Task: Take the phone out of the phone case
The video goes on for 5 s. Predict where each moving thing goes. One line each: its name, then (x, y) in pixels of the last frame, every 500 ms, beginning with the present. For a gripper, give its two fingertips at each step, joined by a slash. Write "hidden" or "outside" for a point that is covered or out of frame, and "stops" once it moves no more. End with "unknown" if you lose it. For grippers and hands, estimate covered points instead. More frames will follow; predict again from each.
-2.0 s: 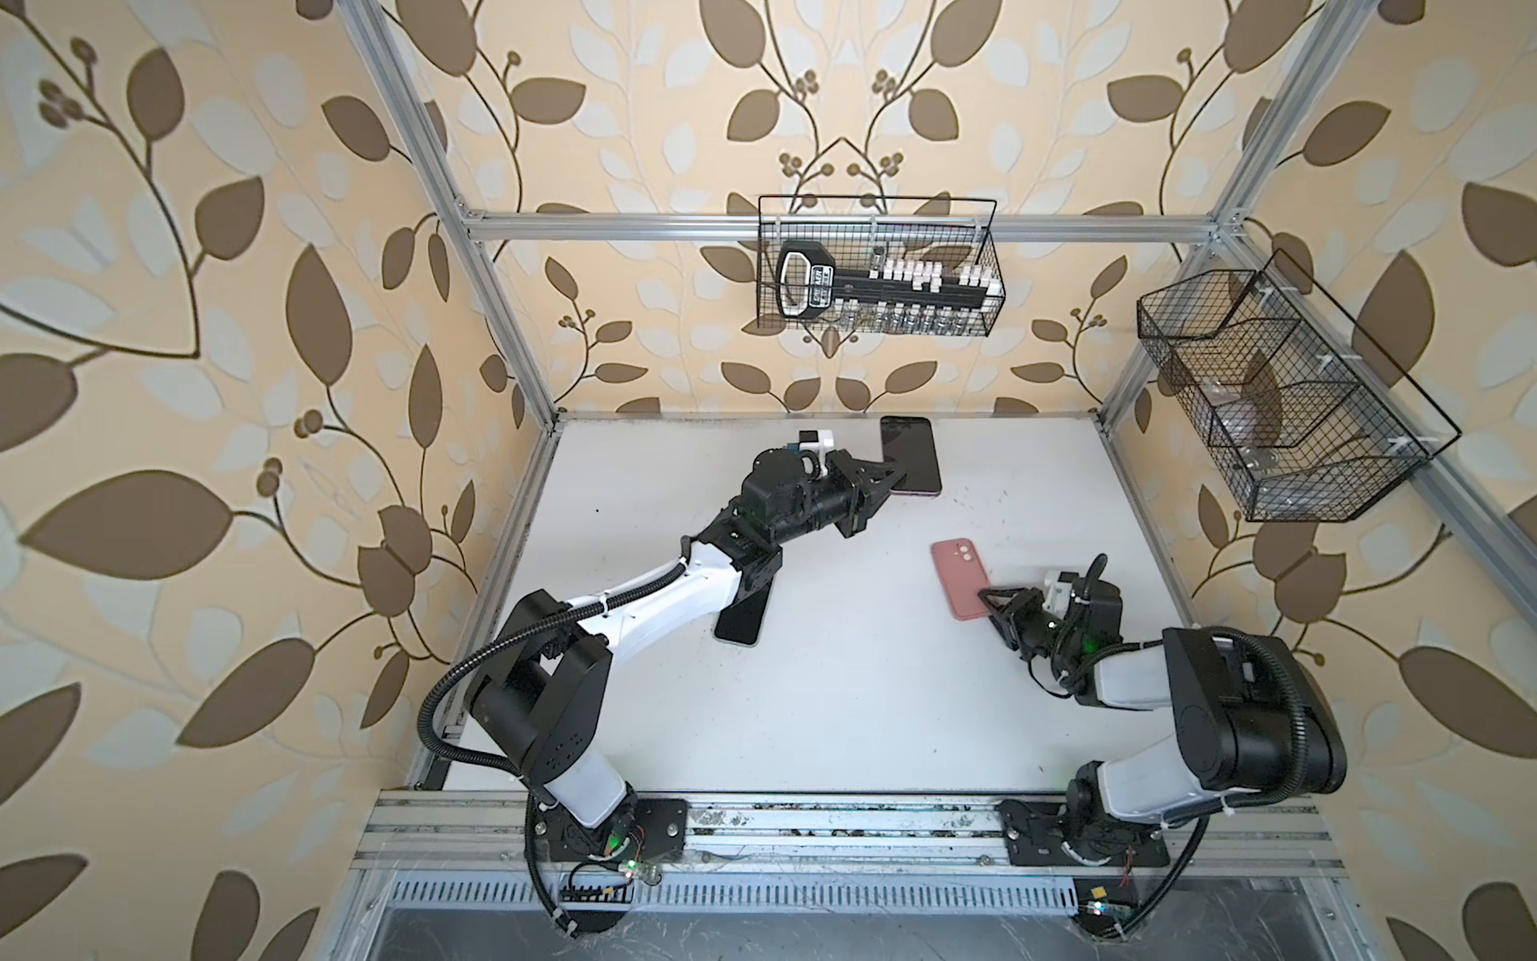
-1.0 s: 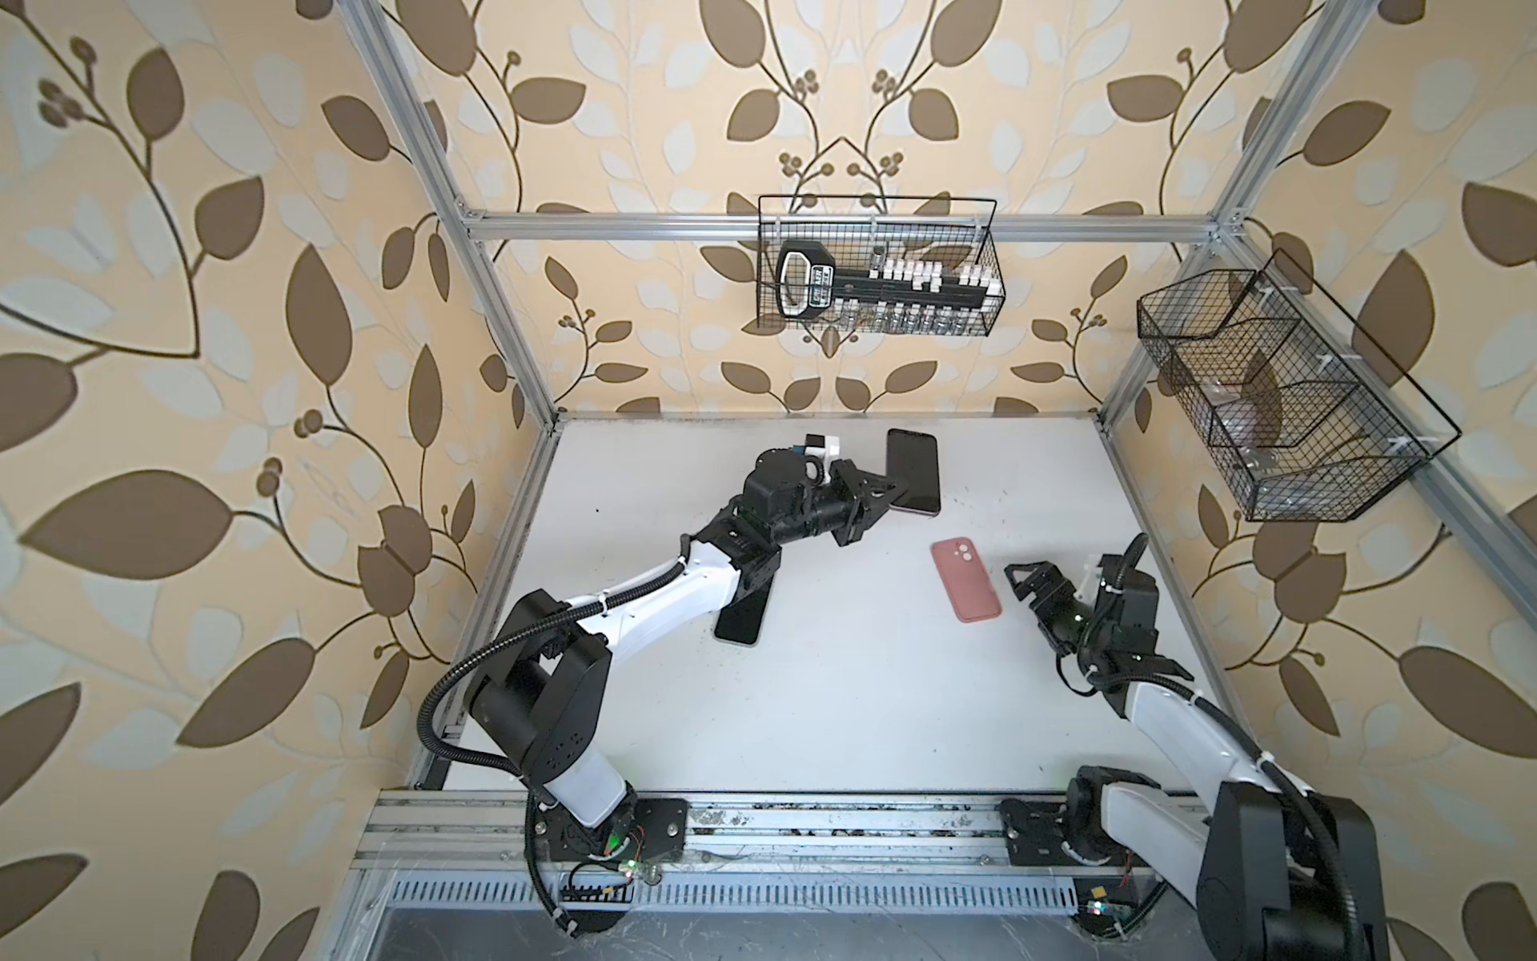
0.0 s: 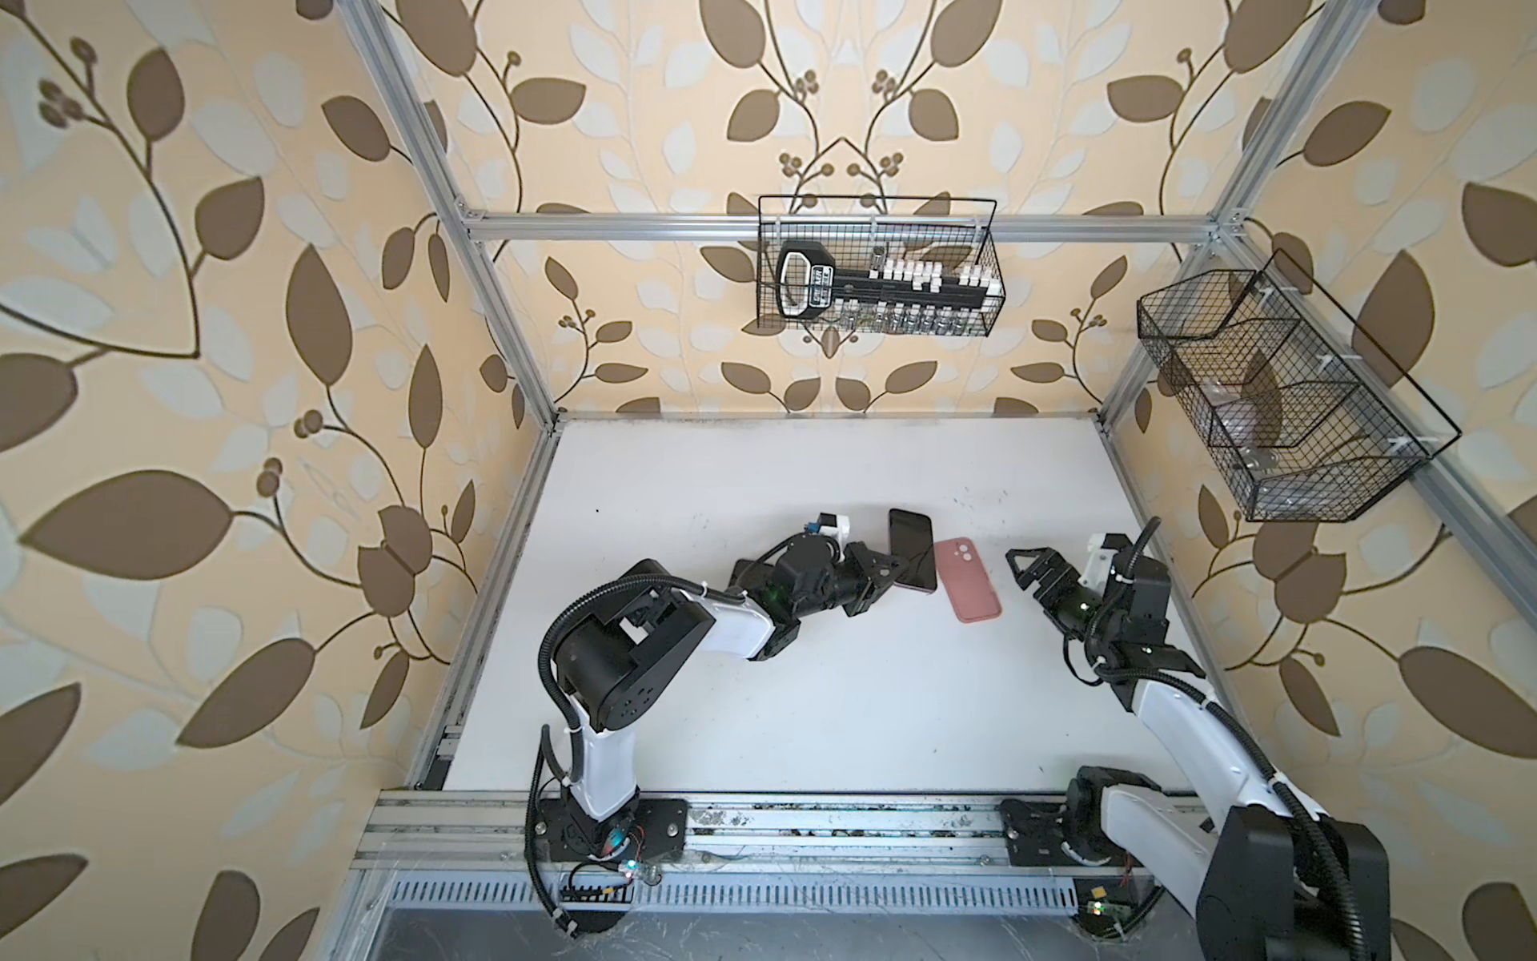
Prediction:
bare black smartphone: (913, 550) (901, 567) (897, 573) (898, 579) (898, 580) (898, 583) stops
robot's left gripper: (904, 565)/(906, 562) (895, 583)/(897, 580) (891, 592)/(893, 589) (891, 595)/(893, 592) (894, 597)/(896, 594) (894, 601)/(897, 596) (892, 609)/(898, 600) (890, 613)/(898, 599) (887, 613)/(903, 591) (882, 617)/(904, 591) (875, 619)/(904, 592)

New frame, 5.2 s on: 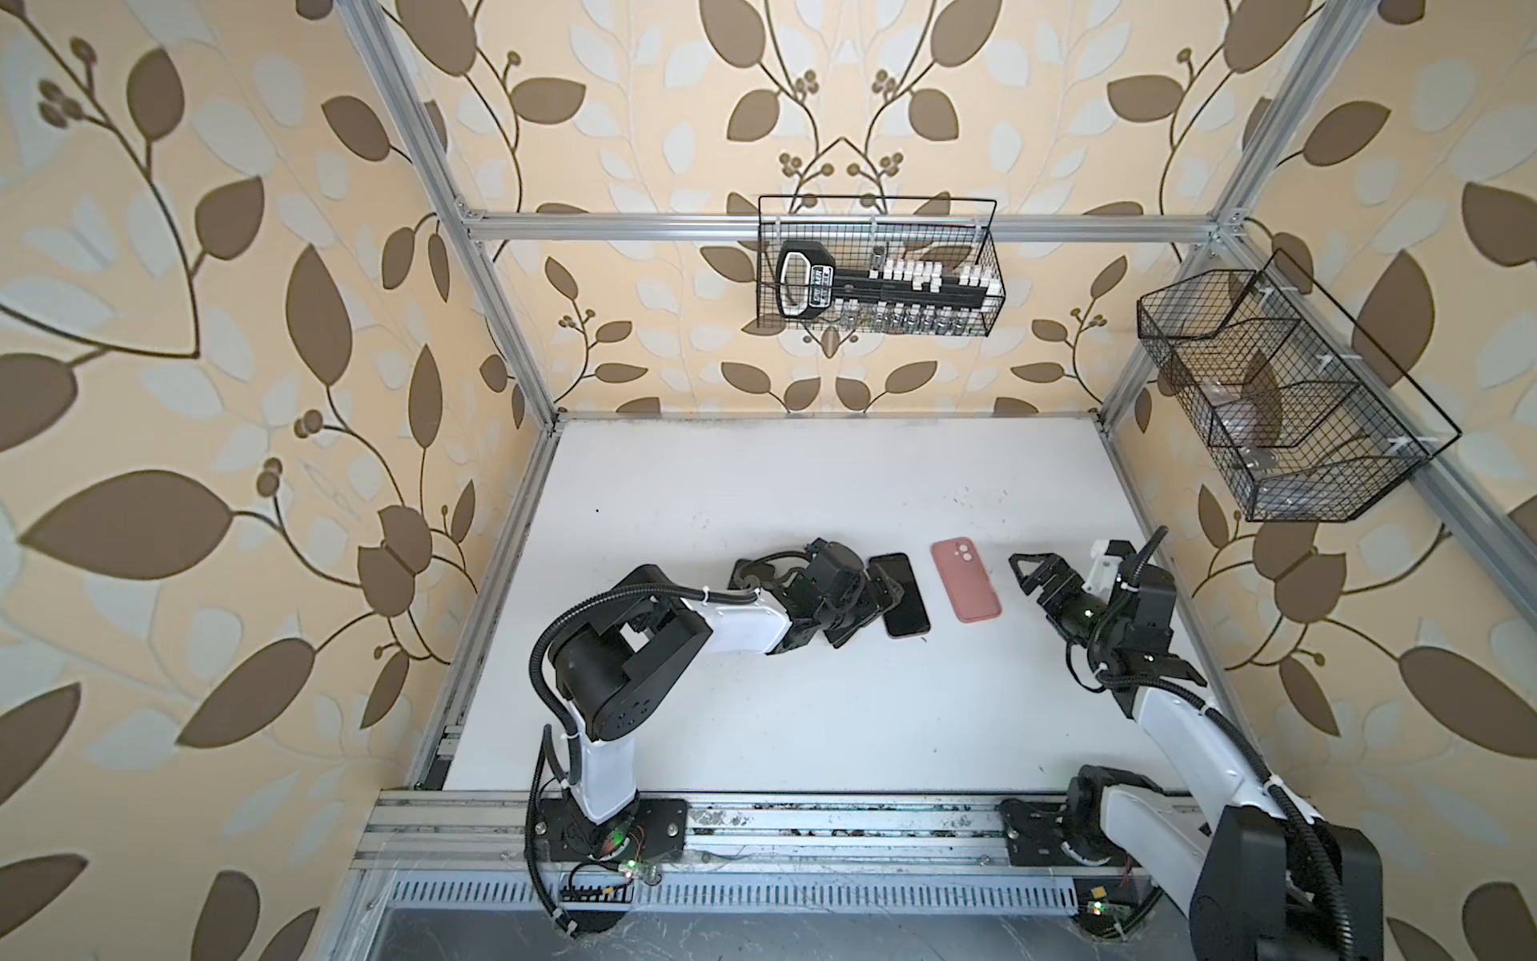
robot's left gripper: (862, 621)/(900, 592) (818, 578)/(874, 558) (716, 573)/(778, 563) (706, 590)/(766, 593) (719, 592)/(776, 598) stops
robot's right gripper: (1013, 559)/(1042, 594) (987, 544)/(1027, 570) (913, 533)/(964, 539) (875, 545)/(926, 544) (892, 545)/(942, 547) (902, 547)/(952, 551) stops

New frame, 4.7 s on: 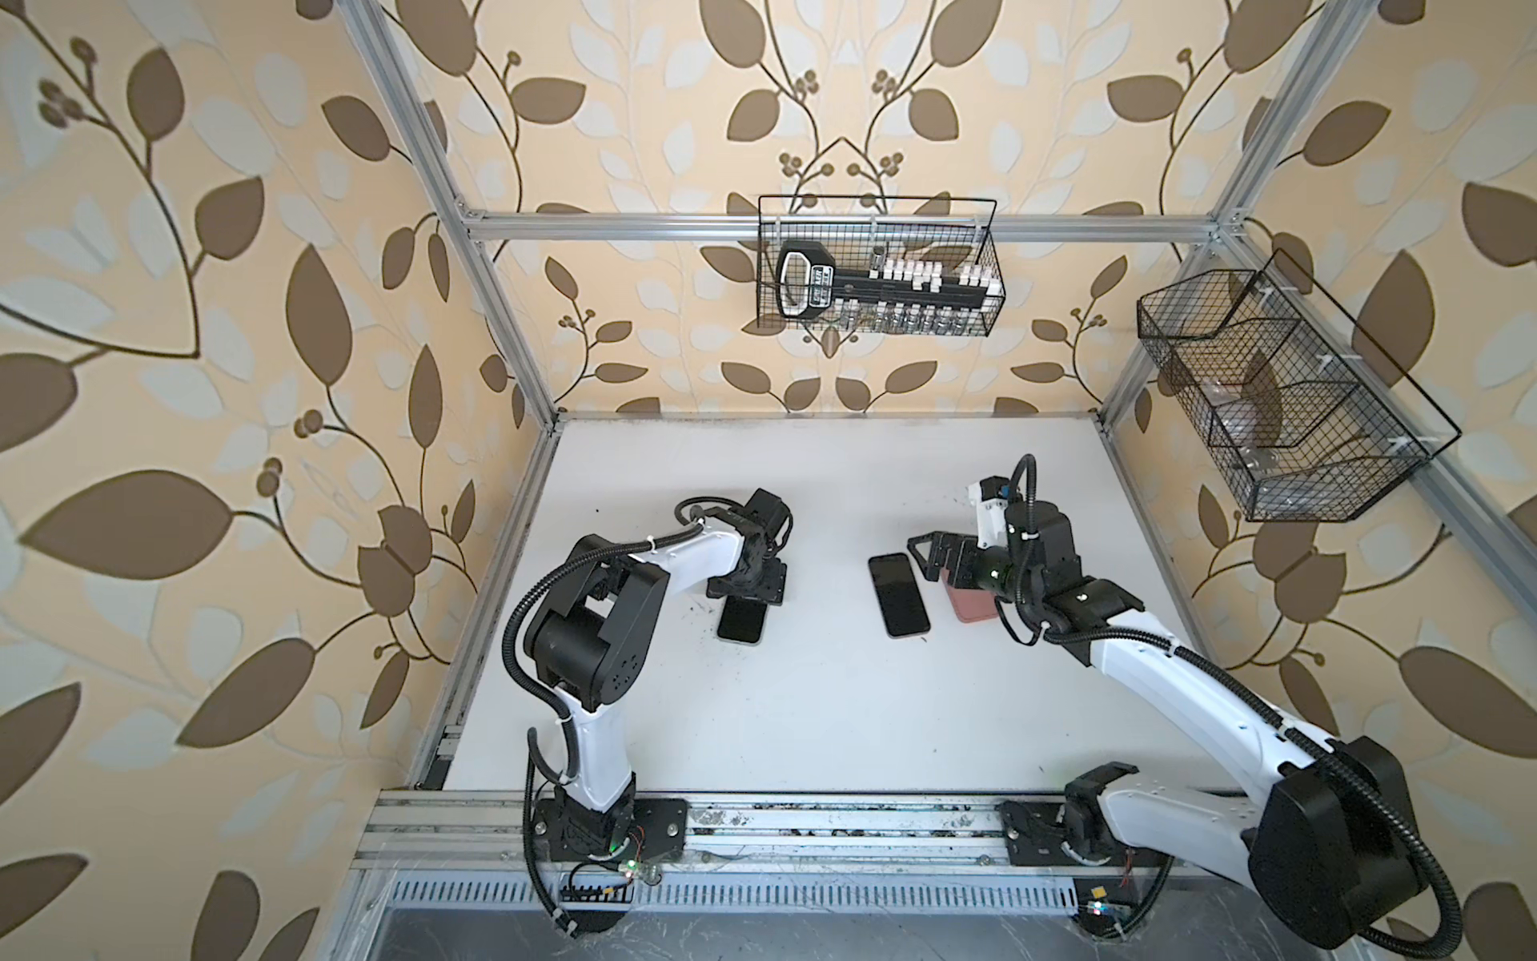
black smartphone in pale case: (747, 601) (747, 603) (753, 593) (764, 579) (776, 567) (790, 566) (800, 569) (800, 567) (813, 554) (826, 541) (834, 532)
robot's left gripper: (730, 593)/(773, 598) (729, 596)/(772, 599) (734, 593)/(778, 594) (745, 576)/(788, 571) (756, 563)/(800, 553) (772, 562)/(816, 552) (781, 566)/(826, 554) (781, 563)/(826, 551) (780, 554)/(826, 542) (778, 537)/(837, 520) (759, 488)/(801, 467)
robot's right gripper: (911, 543)/(960, 548) (912, 546)/(961, 550) (912, 547)/(961, 552) (896, 561)/(938, 565) (858, 593)/(888, 591) (822, 610)/(848, 607) (801, 599)/(817, 597) (807, 594)/(813, 594) (810, 586)/(813, 587) (820, 580)/(822, 581) (860, 551)/(861, 552)

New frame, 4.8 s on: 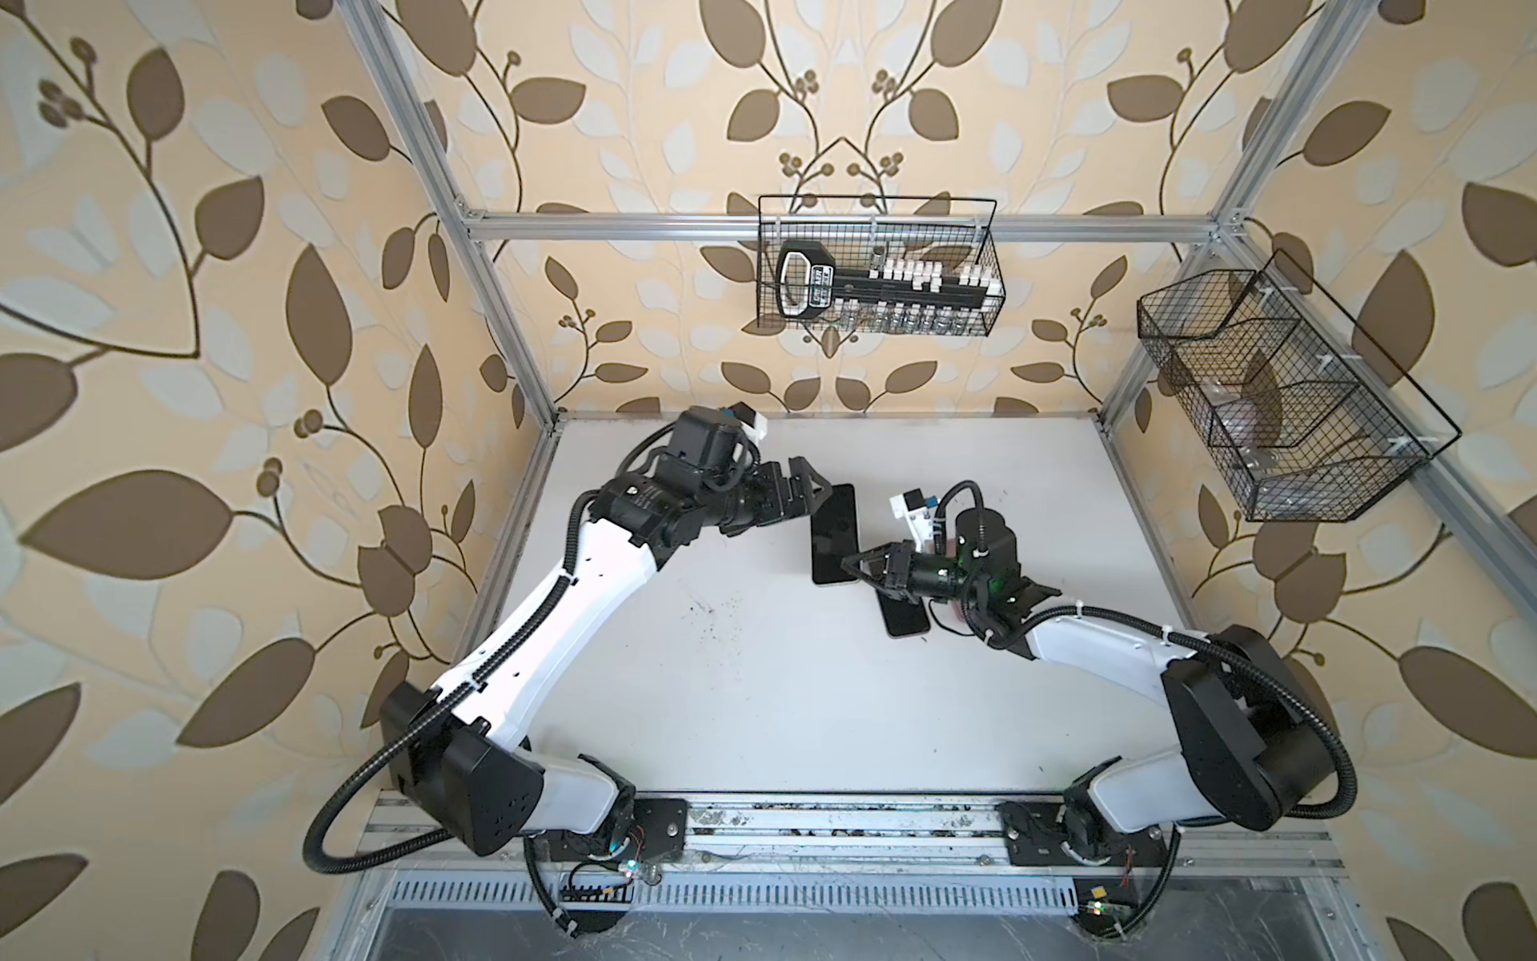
black smartphone in pale case: (833, 533) (835, 531) (837, 528) (837, 525) (832, 522) (831, 519) (833, 517) (835, 492) (839, 485) (843, 477) (847, 468)
robot's left gripper: (774, 507)/(828, 489) (784, 490)/(811, 475) (802, 493)/(818, 486) (810, 490)/(818, 487) (823, 497)/(828, 494) (825, 492)/(828, 490) (827, 488)/(828, 487) (825, 464)/(826, 462) (804, 464)/(806, 461) (822, 462)/(824, 459) (826, 452)/(828, 448)
robot's right gripper: (843, 563)/(845, 564) (872, 556)/(872, 557) (861, 562)/(861, 562) (854, 559)/(853, 559) (849, 556)/(849, 557) (850, 554)/(850, 554) (852, 552)/(851, 552) (866, 543)/(864, 547) (882, 530)/(883, 531) (865, 533)/(869, 537) (868, 522)/(870, 525)

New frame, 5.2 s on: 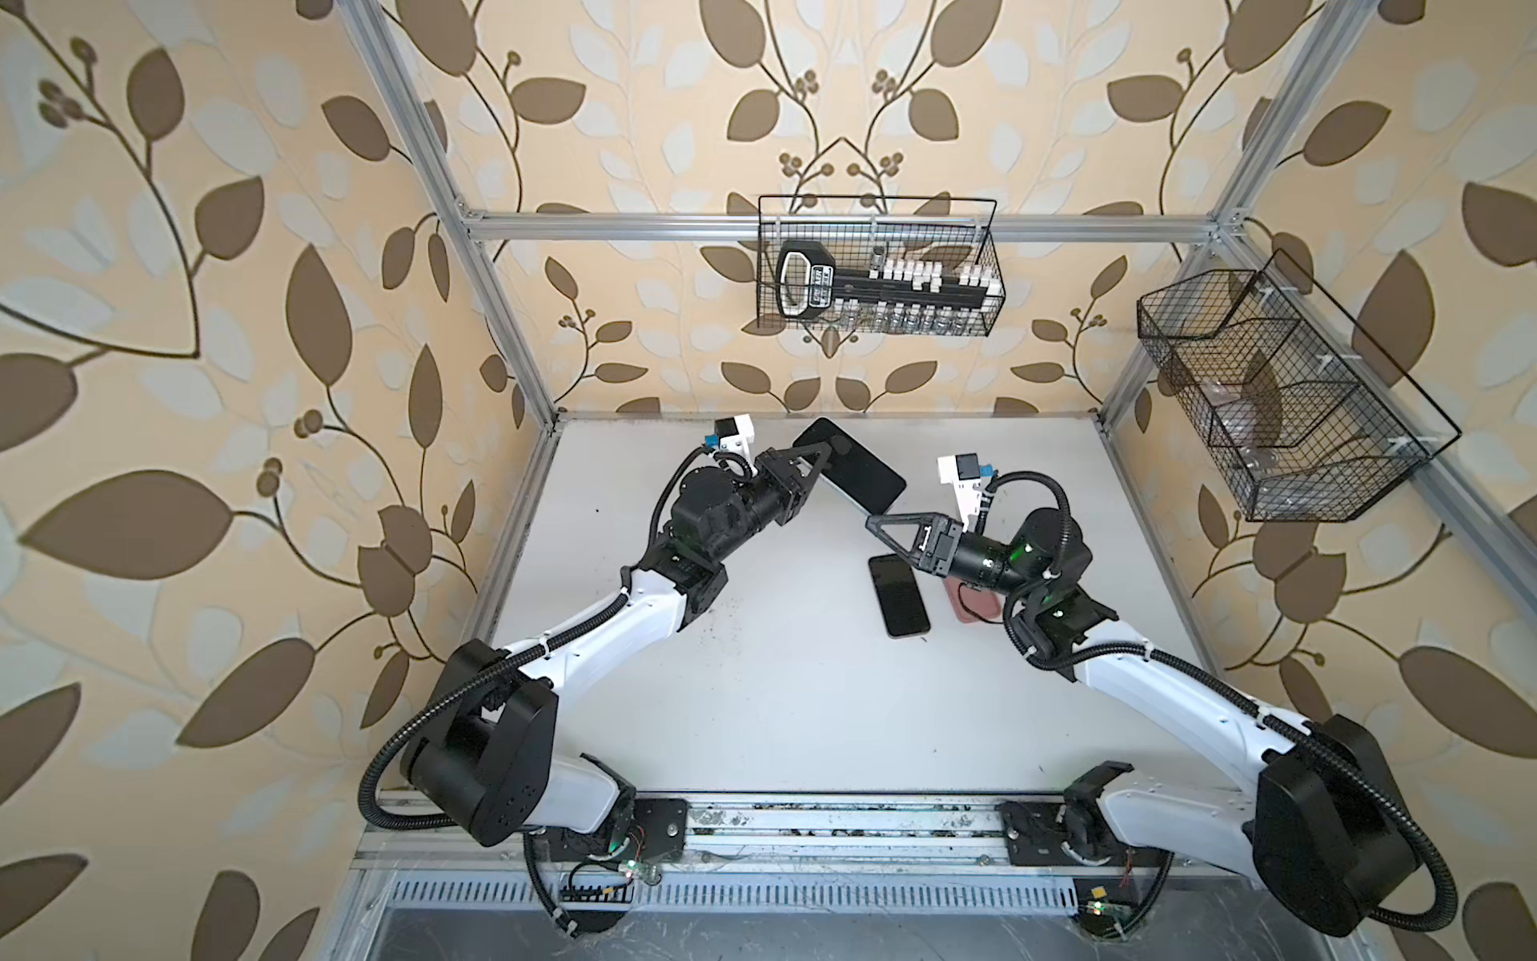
robot's right gripper: (868, 521)/(871, 523) (871, 519)/(873, 521) (865, 515)/(868, 518) (856, 506)/(858, 508) (854, 504)/(856, 505) (854, 503)/(857, 502) (855, 506)/(859, 503) (857, 513)/(862, 509) (865, 523)/(869, 518) (879, 518)/(885, 511) (910, 516)/(920, 507)

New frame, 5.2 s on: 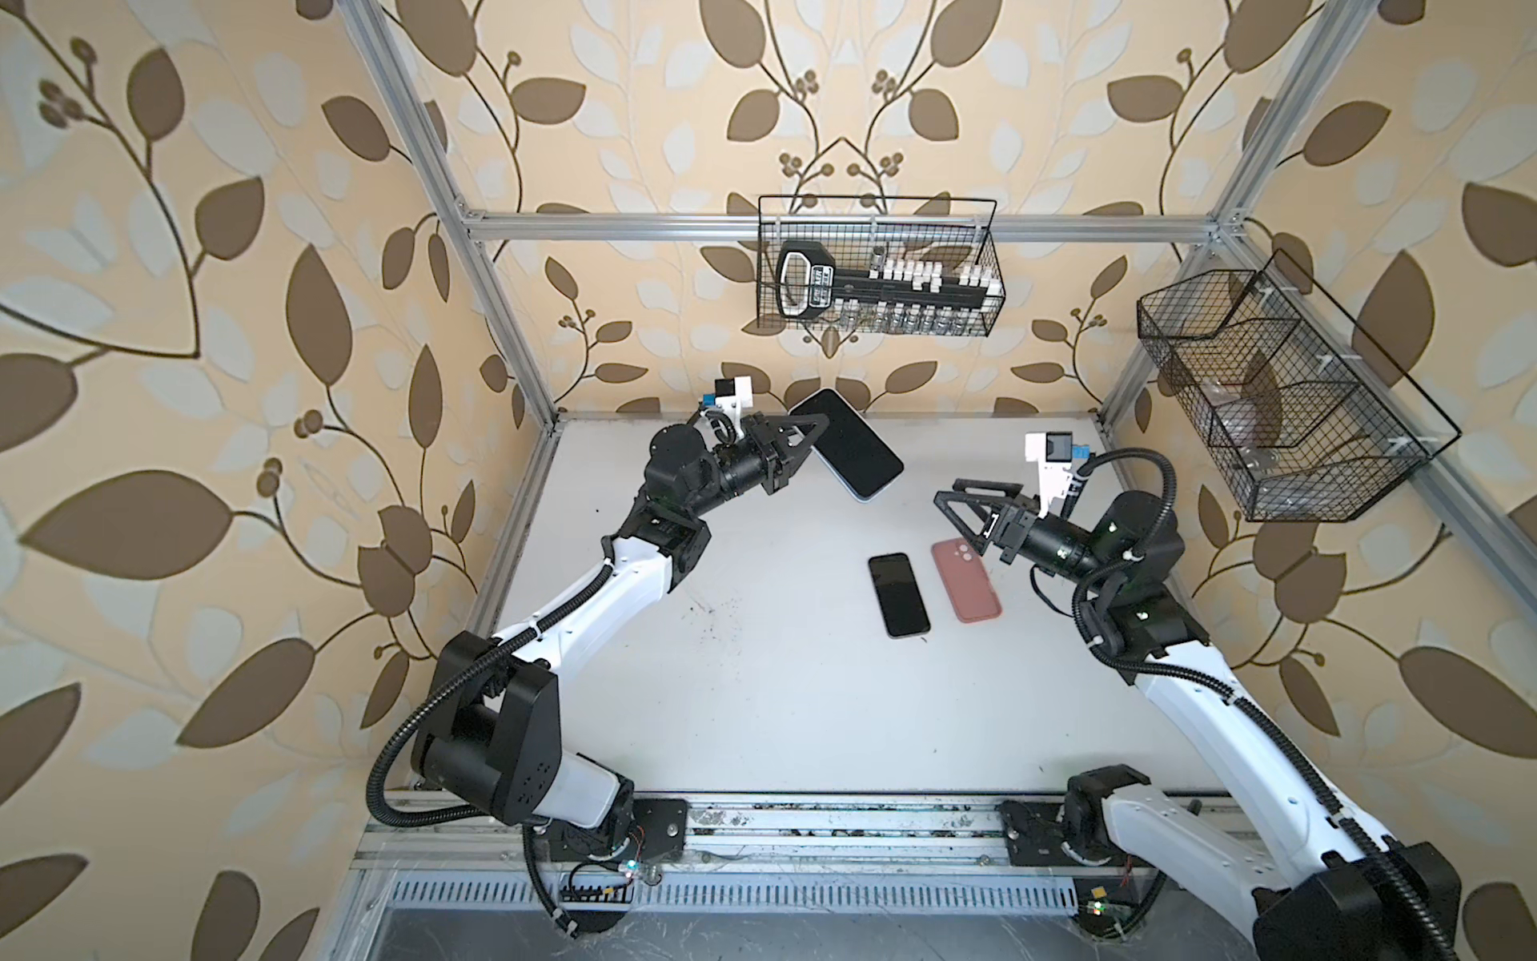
black smartphone in pale case: (845, 444) (858, 466) (847, 492) (831, 506) (821, 522) stops
robot's left gripper: (826, 424)/(826, 420) (844, 439)/(845, 437) (843, 460)/(845, 460) (834, 476)/(835, 477) (824, 491)/(824, 492) stops
robot's right gripper: (937, 496)/(953, 486) (928, 488)/(935, 483) (905, 514)/(913, 495) (873, 584)/(879, 555) (855, 592)/(859, 564) (836, 586)/(840, 563) (837, 590)/(838, 574) (835, 592)/(835, 580) (835, 593)/(835, 585) (832, 604)/(832, 596) (824, 612)/(823, 603)

